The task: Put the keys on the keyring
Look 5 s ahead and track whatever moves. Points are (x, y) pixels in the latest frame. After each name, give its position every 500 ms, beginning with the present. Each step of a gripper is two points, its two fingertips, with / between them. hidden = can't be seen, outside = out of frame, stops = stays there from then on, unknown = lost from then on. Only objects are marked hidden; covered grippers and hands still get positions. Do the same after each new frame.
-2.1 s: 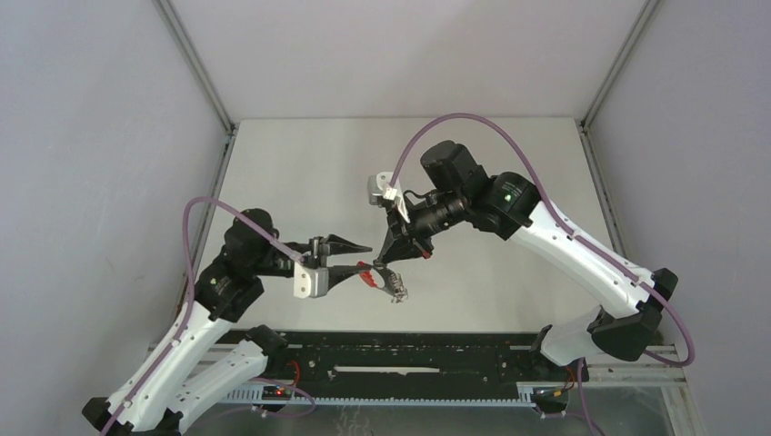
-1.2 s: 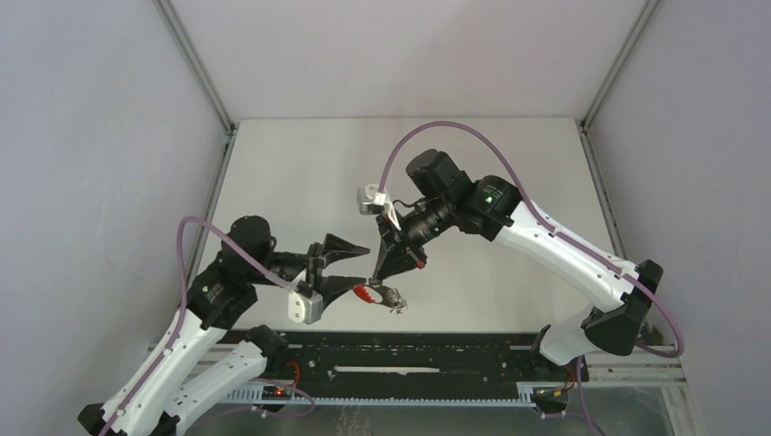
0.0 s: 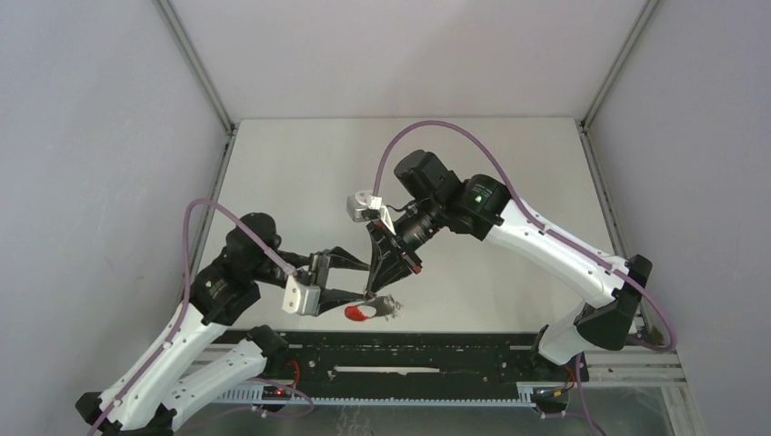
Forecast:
metal keyring with red handle: (371, 308) (372, 306) (362, 299) (383, 296) (385, 288) (385, 279) (383, 271) (384, 276) (380, 261) stops
robot's left gripper: (377, 272)/(371, 297) (376, 282)/(372, 299) (379, 277)/(378, 283) (373, 272)/(373, 272) (369, 261)/(369, 262) (363, 251)/(362, 272) (361, 234)/(364, 272) (366, 242)/(368, 265) (372, 242)/(374, 260) (367, 242)/(369, 252) (370, 242)/(372, 262)
robot's right gripper: (368, 289)/(368, 289) (366, 287)/(366, 287) (366, 281)/(366, 281) (375, 269)/(375, 269) (374, 263)/(374, 263) (377, 250)/(377, 250) (378, 240)/(378, 240) (378, 239)/(378, 239) (377, 239)/(377, 239) (376, 242)/(376, 242) (376, 247)/(376, 247)

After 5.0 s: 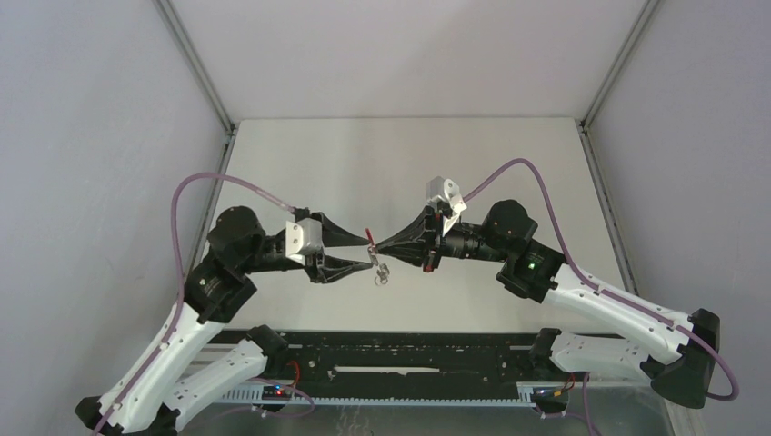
metal keyring with red handle: (376, 255) (378, 258) (377, 268) (374, 275) (375, 276) (374, 275) (382, 275) (381, 272) (377, 270) (380, 277) (367, 283)
robot's left gripper: (371, 243)/(373, 263) (374, 251)/(374, 262) (373, 255)/(373, 255) (371, 258)/(371, 258) (369, 259)/(369, 259) (368, 260)/(368, 260) (365, 255)/(365, 268) (367, 250)/(368, 269) (367, 257)/(367, 271) (368, 257)/(368, 268) (366, 262)/(366, 262)
robot's right gripper: (376, 247)/(376, 247) (375, 252)/(375, 252) (376, 252)/(376, 252) (385, 251)/(385, 221) (374, 262)/(372, 246) (367, 257)/(367, 257) (377, 254)/(377, 254) (370, 260)/(370, 260) (366, 253)/(366, 253) stops

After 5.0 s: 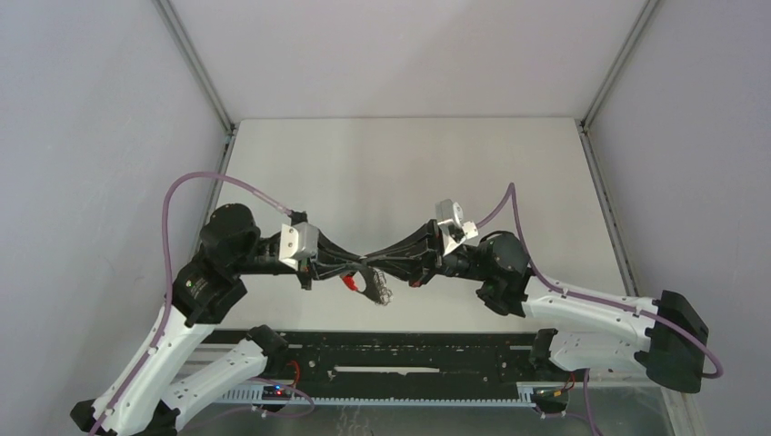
metal keyring with red handle: (366, 283) (363, 282) (361, 288) (361, 289) (361, 290) (360, 289) (359, 287) (377, 259) (374, 259) (365, 274) (359, 280)
robot's left gripper: (366, 262)/(366, 262) (365, 264)/(365, 264) (368, 272)/(368, 272) (366, 275)/(366, 275) (366, 276)/(366, 276) (366, 276)/(366, 276) (366, 275)/(366, 277) (357, 248)/(358, 268) (350, 235)/(353, 255) (352, 250)/(354, 262) (352, 252)/(353, 257)
robot's right gripper: (363, 258)/(363, 258) (372, 252)/(374, 226) (371, 269)/(367, 251) (370, 276)/(366, 261) (364, 272)/(364, 271) (361, 269)/(361, 269) (363, 267)/(363, 267) (370, 244)/(370, 244) (364, 251)/(364, 251) stops

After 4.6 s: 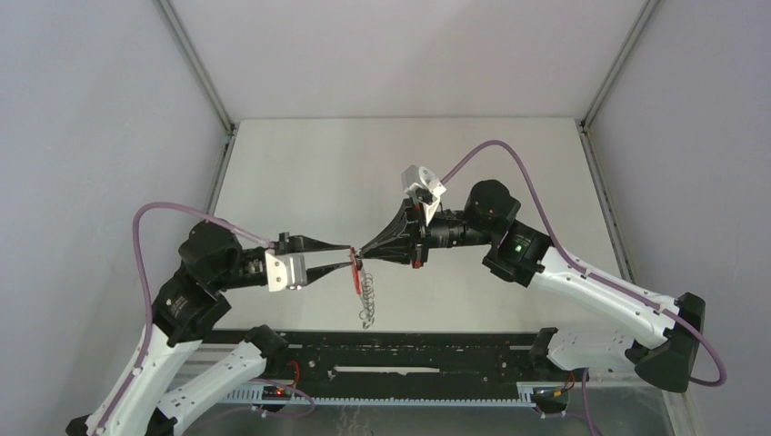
metal keyring with red handle: (361, 282) (358, 279) (357, 259) (357, 259) (358, 264) (374, 259) (370, 253) (365, 254) (363, 255) (364, 258) (366, 263)
small black-headed key: (359, 263) (357, 261) hidden hidden hidden (365, 234) hidden hidden hidden (350, 283) (350, 292)
robot's left gripper: (352, 248)/(353, 260) (353, 253)/(354, 256) (353, 258)/(353, 258) (353, 259)/(353, 260) (353, 247)/(355, 260) (351, 242)/(362, 286) (371, 245)/(381, 281) (370, 256)/(371, 259) (360, 250)/(361, 253) (360, 257)/(360, 258) (363, 260)/(363, 261)
robot's right gripper: (360, 252)/(360, 252) (359, 253)/(359, 253) (355, 247)/(355, 247) (352, 248)/(352, 248) (351, 243)/(351, 243) (362, 229)/(362, 229) (361, 226)/(361, 226) (357, 233)/(357, 233) (364, 246)/(382, 212) (384, 220)/(399, 212) (360, 232)/(369, 233)

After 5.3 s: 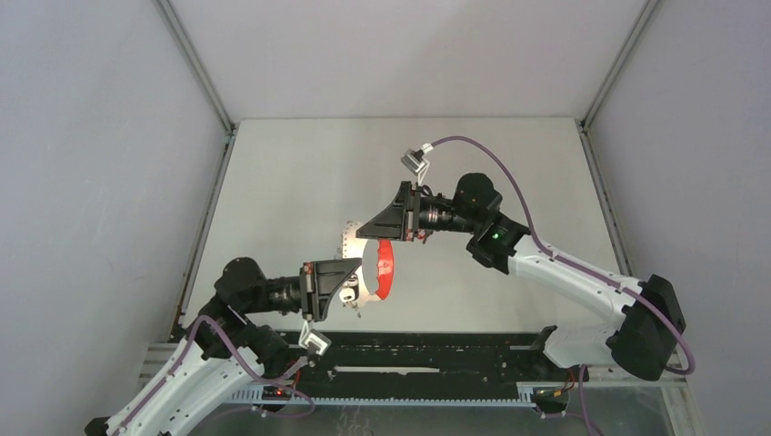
metal keyring with red handle: (367, 265) (379, 270) (409, 283) (407, 284) (403, 287) stops
small black-headed key: (348, 294) (378, 317) (416, 306) hidden hidden hidden (409, 305) (407, 304) (406, 305) (404, 307) (399, 317)
robot's left gripper: (362, 262)/(362, 262) (364, 262)/(359, 278) (363, 246)/(366, 289) (381, 262)/(375, 294) (381, 263)/(378, 293) (380, 273)/(378, 287) (380, 278)/(378, 287) (379, 277)/(377, 288) (374, 275)/(372, 285) (369, 276)/(368, 287) (348, 260)/(349, 279)
robot's right gripper: (357, 233)/(358, 233) (368, 237)/(368, 237) (395, 266)/(395, 266) (392, 275)/(392, 275) (388, 278)/(388, 278) (386, 276)/(386, 276) (386, 276)/(386, 276) (386, 276)/(386, 276) (386, 278)/(386, 278) (386, 283)/(386, 283) (385, 272)/(385, 272)

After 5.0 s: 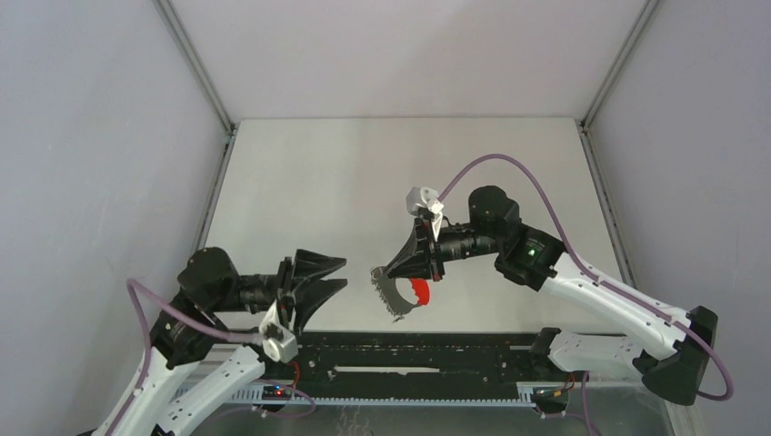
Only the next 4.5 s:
metal keyring with red handle: (401, 290) (390, 283) (388, 276) stops
small black-headed key: (399, 318) (387, 315) (390, 312) (390, 309) (384, 300) (384, 299) (388, 301) stops
robot's left gripper: (348, 262)/(349, 280) (358, 259)/(358, 280) (362, 253)/(364, 270) (366, 246)/(367, 258) (364, 243)/(365, 250) (364, 244)/(364, 246) (364, 245)/(364, 245) (363, 241)/(364, 244) (364, 243)/(364, 245) (364, 248)/(364, 248)
robot's right gripper: (384, 272)/(384, 272) (375, 257)/(375, 257) (372, 253)/(372, 253) (371, 251)/(371, 251) (371, 249)/(371, 249) (372, 249)/(372, 249) (374, 250)/(374, 250) (374, 251)/(374, 251) stops

